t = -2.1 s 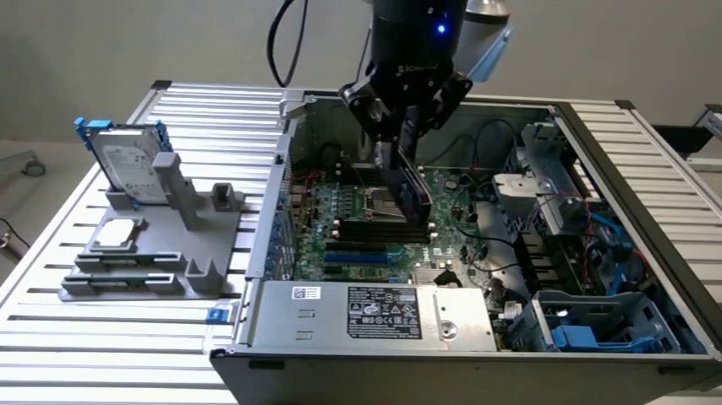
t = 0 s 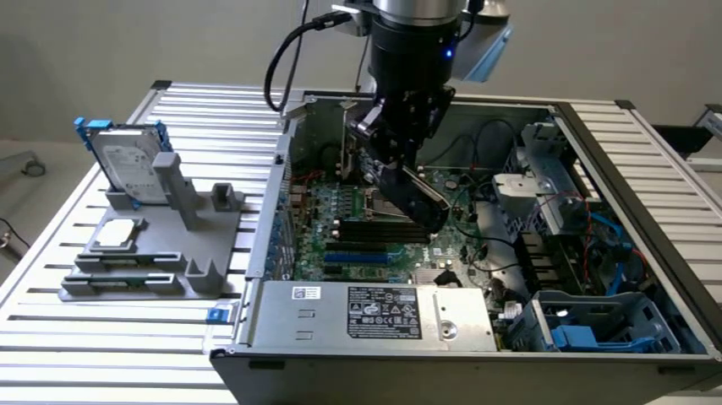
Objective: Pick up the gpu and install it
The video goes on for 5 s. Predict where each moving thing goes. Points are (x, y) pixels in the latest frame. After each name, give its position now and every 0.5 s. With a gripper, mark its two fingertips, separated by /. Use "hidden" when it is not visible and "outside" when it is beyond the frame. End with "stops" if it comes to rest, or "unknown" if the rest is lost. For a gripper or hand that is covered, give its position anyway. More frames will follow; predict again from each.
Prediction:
black graphics card: (397, 188) (397, 189) (398, 189) (398, 190) (398, 191) (398, 192) (398, 193) (397, 194) (397, 195) (395, 196) (386, 199)
gripper: (403, 172)/(394, 178) (402, 174)/(394, 181) (402, 176)/(395, 184) (401, 179)/(395, 187) (400, 181)/(395, 189) (399, 182)/(396, 191) (398, 182)/(396, 192) (397, 183)/(396, 192) (396, 183)/(396, 193) (395, 184)/(396, 194) (385, 187)/(386, 197)

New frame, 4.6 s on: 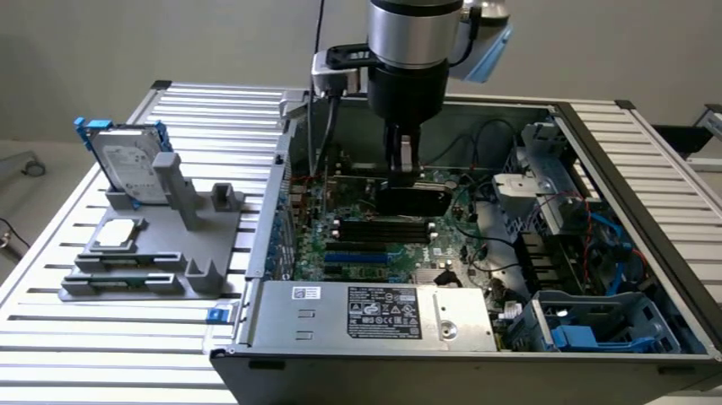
black graphics card: (395, 196) (384, 200) (377, 206) (374, 214) (372, 217) (371, 219) (370, 221) (368, 223) (367, 225) (367, 227) (365, 231)
gripper: (394, 185)/(396, 194) (382, 188)/(383, 198) (375, 195)/(376, 205) (372, 203)/(374, 213) (373, 206)/(374, 216) (372, 206)/(373, 216) (368, 207)/(368, 218) (367, 209)/(368, 220) (367, 212)/(368, 223) (367, 216)/(367, 226) (366, 220)/(367, 231)

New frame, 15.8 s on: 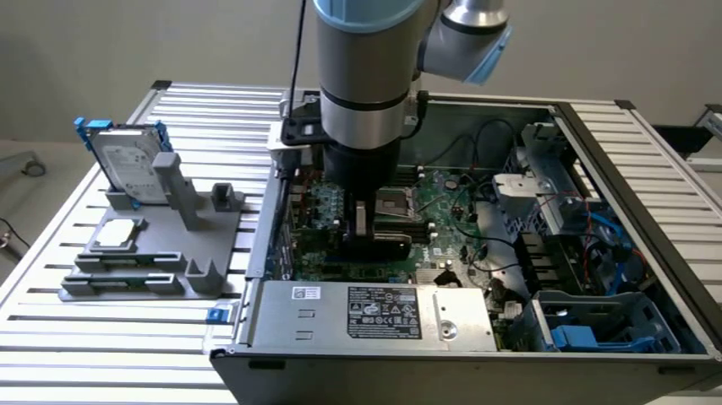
gripper: (358, 226)/(359, 245) (358, 219)/(359, 239) (358, 212)/(360, 232) (359, 215)/(359, 228) (359, 221)/(359, 221) (359, 221)/(359, 221) (359, 221)/(359, 221) (358, 224)/(358, 224) stops

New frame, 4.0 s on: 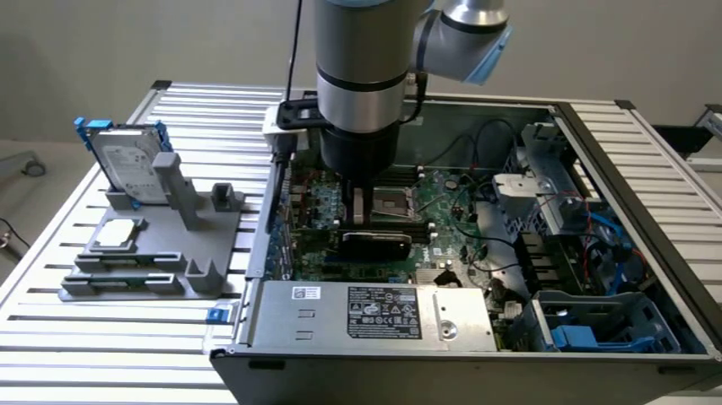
gripper: (356, 226)/(356, 226) (356, 226)/(356, 226) (355, 227)/(355, 227) (355, 228)/(355, 229) (354, 229)/(354, 230) (354, 230)/(354, 230) (353, 230)/(353, 231) (352, 226)/(352, 227) (348, 223)/(348, 224) (337, 222)/(337, 223) (326, 221)/(326, 222)

